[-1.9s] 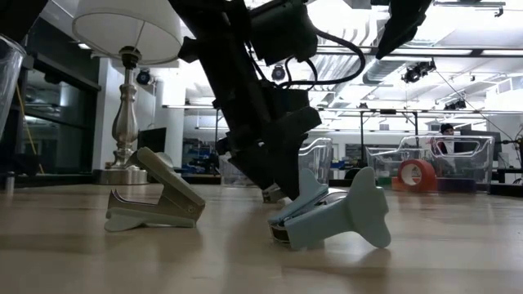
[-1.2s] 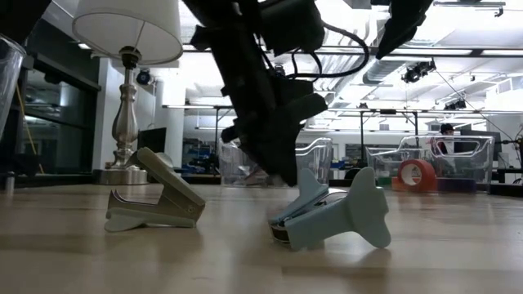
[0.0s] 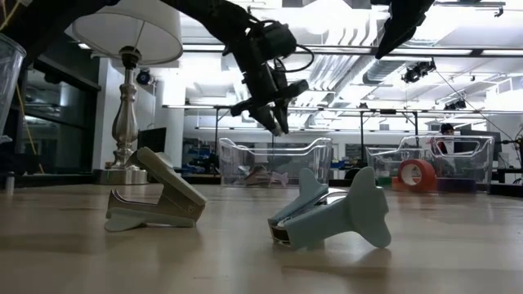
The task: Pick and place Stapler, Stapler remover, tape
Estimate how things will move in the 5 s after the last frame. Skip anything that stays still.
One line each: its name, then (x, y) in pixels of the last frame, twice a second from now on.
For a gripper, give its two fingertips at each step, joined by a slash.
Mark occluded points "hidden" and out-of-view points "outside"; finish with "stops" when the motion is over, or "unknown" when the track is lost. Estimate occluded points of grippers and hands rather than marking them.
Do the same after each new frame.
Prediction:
grey staple remover: (277, 129) (270, 141) (266, 150) (267, 159) (268, 166) (269, 171) (270, 176) stops
robot's left gripper: (277, 134)/(285, 132) (267, 145)/(275, 143) (263, 152)/(271, 150) (263, 161)/(272, 160) (261, 163)/(277, 160) (263, 154)/(280, 151) (262, 132)/(278, 129) (262, 125)/(275, 122) (252, 104)/(265, 100) (228, 85)/(236, 74) (219, 66)/(216, 48)
robot's right gripper: (380, 51)/(377, 58) (376, 49)/(375, 57) (376, 49)/(375, 57) (377, 49)/(376, 58) (379, 50)/(378, 59) (379, 50)/(378, 59) (380, 51)/(379, 59) (381, 51)/(380, 60) (388, 53)/(387, 62) (396, 55)/(394, 65) (408, 51)/(406, 64)

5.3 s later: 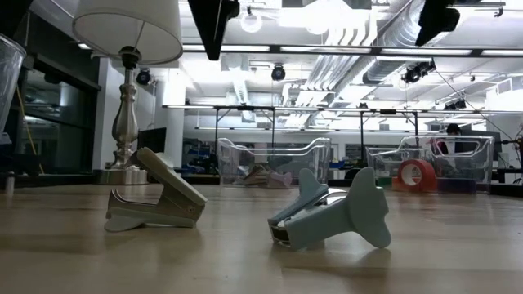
beige staple remover: (158, 197) (158, 197) (158, 197) (157, 197) (156, 197) (154, 197) (152, 194) (151, 192) (177, 173) (248, 127) (267, 98)
robot's left gripper: (214, 58)/(209, 39) (199, 93)/(187, 64) (207, 128)/(200, 99) (206, 173)/(196, 156) (176, 187)/(143, 176) (172, 199)/(127, 196) (163, 206)/(136, 207) (154, 204)/(135, 204) (165, 193)/(150, 192) (258, 125)/(257, 121) (264, 99)/(266, 98)
robot's right gripper: (419, 29)/(417, 47) (437, 4)/(431, 28) outside/(435, 21) outside/(440, 17) outside/(440, 17) outside/(440, 17) outside/(438, 18) outside/(437, 18) outside/(437, 18) outside/(437, 19) (438, 0)/(432, 22)

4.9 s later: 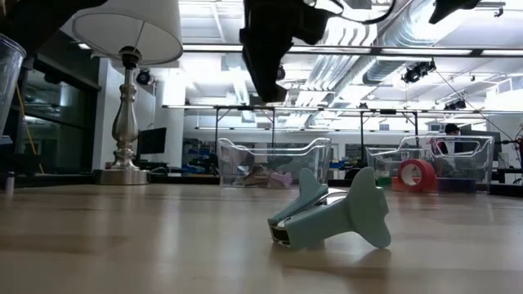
beige staple remover: (267, 97) (267, 103) (264, 113) (259, 131) (254, 149) (256, 160) (258, 171) stops
robot's left gripper: (265, 102)/(267, 101) (262, 103)/(268, 104) (259, 115)/(268, 115) (251, 144)/(261, 144) (248, 148)/(258, 148) (240, 145)/(257, 147) (232, 118)/(247, 120) (247, 76)/(264, 71) (246, 39)/(263, 24) (235, 23)/(250, 7) (190, 56)/(200, 45)
robot's right gripper: outside/(433, 22) (435, 4)/(430, 23) (434, 4)/(429, 23) (432, 7)/(427, 24) (436, 5)/(428, 23) (438, 4)/(428, 23) (438, 4)/(428, 22) (443, 0)/(431, 21) outside/(438, 18) outside/(451, 19) outside/(455, 18)

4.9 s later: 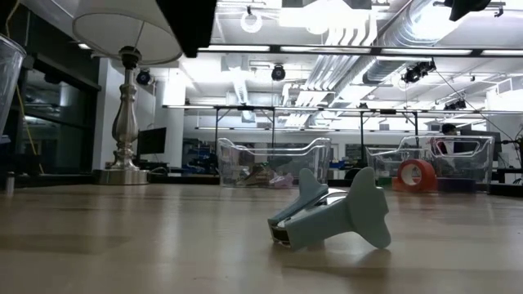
robot's left gripper: (195, 54)/(206, 43) (204, 65)/(216, 54) (246, 69)/(265, 53) (247, 113)/(267, 99) (212, 106)/(229, 79) (180, 79)/(189, 31) (209, 78)/(209, 5) (235, 174)/(252, 133) (276, 197)/(322, 174) (313, 176)/(360, 144) (315, 174)/(353, 152)

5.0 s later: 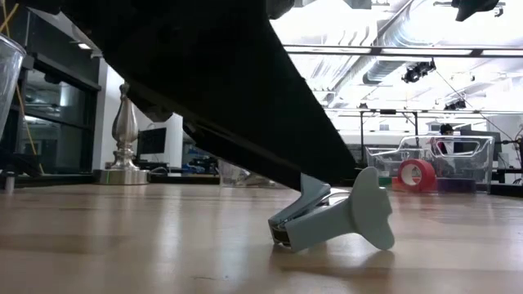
light blue staple remover: (334, 212) (346, 215) (344, 213) (333, 185) (318, 119) (296, 118) (270, 126) (264, 138) (274, 154) (292, 171) (292, 171)
robot's left gripper: (315, 174)/(353, 152) (349, 215)/(416, 240) (338, 226)/(376, 250) (347, 213)/(363, 218) (327, 122)/(339, 117) (302, 120)/(311, 117) (272, 127)/(280, 124) (259, 142)/(267, 138) (259, 145)/(273, 137) (260, 143)/(282, 129) (263, 113)/(282, 97)
robot's right gripper: outside/(462, 18) outside/(462, 18) outside/(462, 18) outside/(462, 18) outside/(457, 21) (457, 5)/(447, 25) (447, 12)/(440, 27) (440, 14)/(437, 27) stops

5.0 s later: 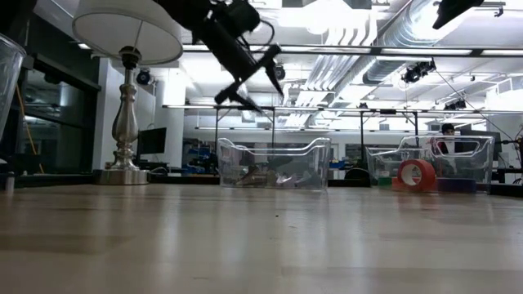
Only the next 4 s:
robot's left gripper: (263, 113)/(282, 97) (262, 67)/(280, 49) (235, 39)/(254, 22) (203, 53)/(210, 22) (174, 73)/(177, 43) (159, 87)/(160, 58) (153, 84)/(153, 55) (148, 100)/(151, 73) (145, 110)/(149, 85)
robot's right gripper: (440, 15)/(436, 27) (437, 17)/(435, 28) outside/(452, 13) (424, 7)/(418, 37) (417, 18)/(404, 50) (415, 38)/(400, 67) (417, 45)/(400, 74) (407, 68)/(397, 93) (407, 69)/(397, 93)

